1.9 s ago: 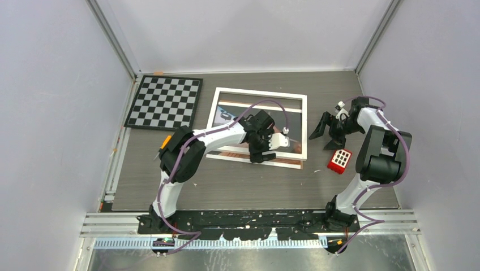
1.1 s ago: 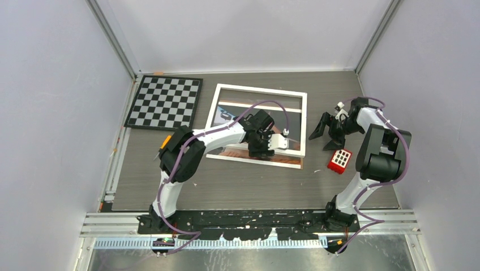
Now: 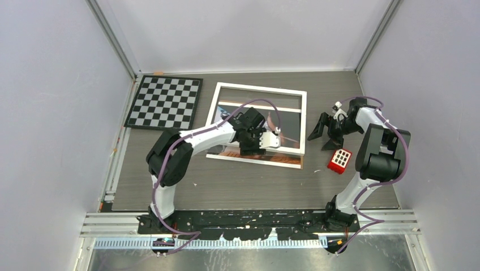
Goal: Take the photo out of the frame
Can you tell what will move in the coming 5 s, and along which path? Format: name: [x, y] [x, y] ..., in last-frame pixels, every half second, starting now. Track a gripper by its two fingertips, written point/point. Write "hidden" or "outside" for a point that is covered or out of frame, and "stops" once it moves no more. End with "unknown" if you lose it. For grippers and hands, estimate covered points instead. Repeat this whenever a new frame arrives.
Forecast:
robot's left gripper: [251, 143]/[251, 154] [242, 143]/[242, 153] [240, 141]/[239, 156] [238, 143]/[238, 152] [237, 144]/[237, 151] [235, 139]/[237, 149] [199, 130]/[210, 132] [201, 159]/[208, 153] [204, 154]/[208, 149] [206, 150]/[208, 147] [207, 149]/[209, 147]
robot's right gripper: [309, 139]/[321, 148] [308, 137]/[321, 146] [308, 137]/[321, 146] [308, 137]/[321, 146] [308, 137]/[321, 146] [307, 137]/[320, 146] [299, 136]/[312, 140] [278, 145]/[289, 139] [274, 154]/[282, 145] [269, 159]/[274, 151] [264, 159]/[268, 151]

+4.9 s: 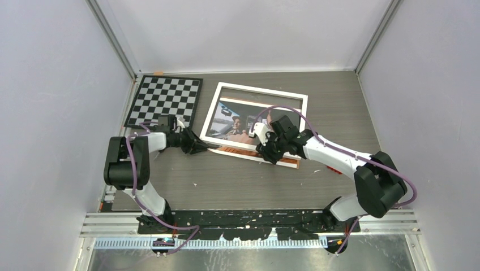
printed photo with white border: [255, 131] [255, 131] [255, 132] [255, 134] [255, 136] [255, 139] [254, 144] [256, 124] [257, 100] [259, 82] [259, 111]
robot's left gripper: [207, 148]/[209, 146] [210, 149]/[211, 148] [211, 151]/[212, 151] [212, 150]/[212, 150] [212, 149]/[213, 147] [202, 151]/[211, 137] [189, 153]/[200, 139] [183, 147]/[196, 134] [181, 144]/[193, 130] [174, 139]/[186, 125] [169, 140]/[181, 126]
robot's right gripper: [265, 159]/[269, 151] [263, 160]/[267, 152] [253, 165]/[256, 154] [253, 164]/[256, 155] [255, 158]/[255, 158] [254, 158]/[254, 158] [256, 150]/[256, 149] [265, 131]/[265, 131] [275, 89]/[275, 89] [265, 74]/[265, 74] [258, 135]/[258, 135]

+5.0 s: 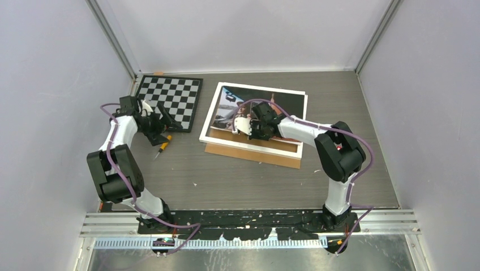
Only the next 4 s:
printed photo with white border: [259, 114] [258, 118] [257, 120] [257, 120] [257, 120] [250, 117] stops
robot's left gripper: [169, 140]/[181, 127] [169, 141]/[181, 128] [176, 127]/[192, 123] [195, 113]/[210, 117] [199, 121]/[214, 124] [201, 135]/[215, 138] [196, 131]/[212, 135] [162, 71]/[181, 74] [139, 109]/[157, 102]
robot's right gripper: [257, 136]/[257, 135] [253, 139]/[253, 138] [251, 142]/[254, 125] [283, 119]/[299, 115] [290, 129]/[305, 133] [285, 116]/[296, 121] [287, 115]/[301, 123] [306, 79]/[323, 83] [343, 85]/[359, 95]

